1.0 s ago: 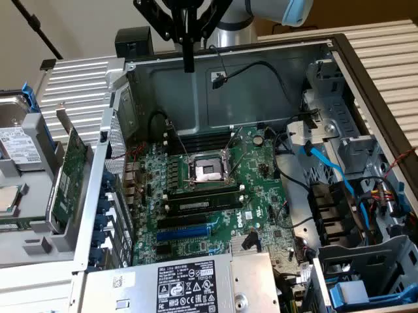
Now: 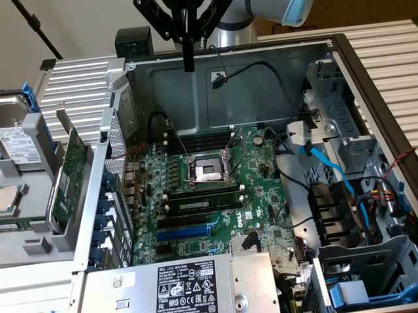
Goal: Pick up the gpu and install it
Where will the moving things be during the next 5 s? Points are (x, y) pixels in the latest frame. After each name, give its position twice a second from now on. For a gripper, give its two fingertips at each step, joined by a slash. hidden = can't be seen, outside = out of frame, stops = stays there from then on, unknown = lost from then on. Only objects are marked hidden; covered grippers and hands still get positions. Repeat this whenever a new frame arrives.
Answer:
black two-finger gripper: (187, 71)/(192, 71) (186, 71)/(191, 71) (185, 71)/(190, 71) (184, 72)/(189, 72) (183, 72)/(188, 72) (183, 72)/(188, 72) (183, 72)/(188, 72) (179, 72)/(184, 72) (169, 73)/(174, 73) (155, 75)/(160, 75) (140, 77)/(145, 77)

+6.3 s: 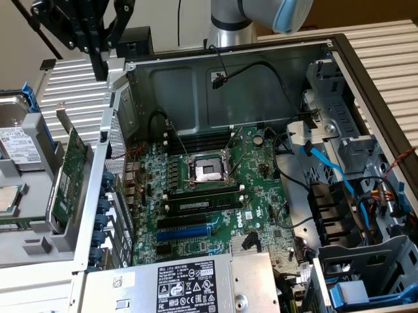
black two-finger gripper: (99, 81)/(104, 80) (83, 83)/(88, 83) (67, 86)/(72, 85) (51, 88)/(56, 87) (35, 90)/(40, 90) (19, 92)/(24, 91) (3, 95)/(8, 93) outside outside outside outside

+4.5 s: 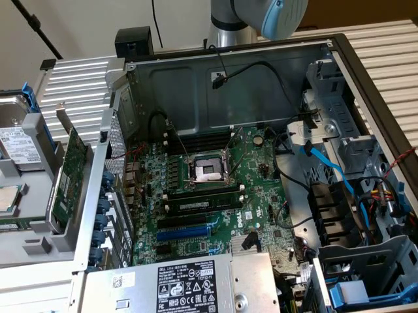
black two-finger gripper: outside outside outside outside outside outside outside (0, 118)/(6, 116) (2, 122)/(11, 120) (2, 126)/(15, 124) (4, 129)/(19, 127)

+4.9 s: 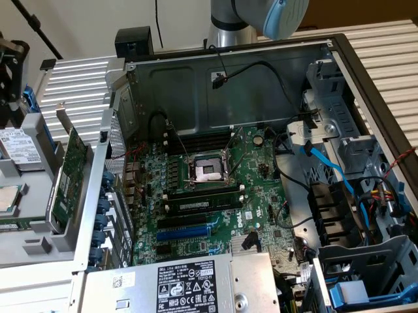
black two-finger gripper: (3, 128)/(18, 127) (7, 130)/(22, 128) (9, 132)/(25, 130) (9, 136)/(29, 134) (12, 141)/(32, 139) (15, 149)/(35, 147) (18, 158)/(37, 156) (20, 167)/(39, 163) (23, 171)/(42, 168) (26, 174)/(45, 171) (29, 178)/(47, 175)

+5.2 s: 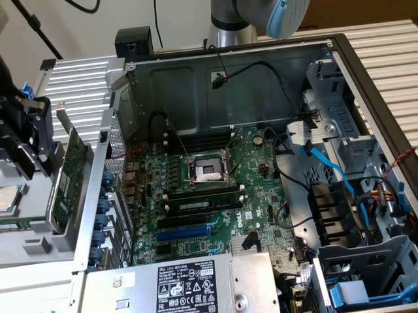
black two-finger gripper: (30, 179)/(48, 176) (31, 181)/(49, 178) (31, 183)/(50, 180) (32, 185)/(51, 182) (33, 188)/(52, 184) (34, 190)/(55, 186) (36, 193)/(58, 189) (37, 196)/(61, 191) (39, 198)/(64, 194) (40, 200)/(65, 195) (41, 202)/(67, 197)

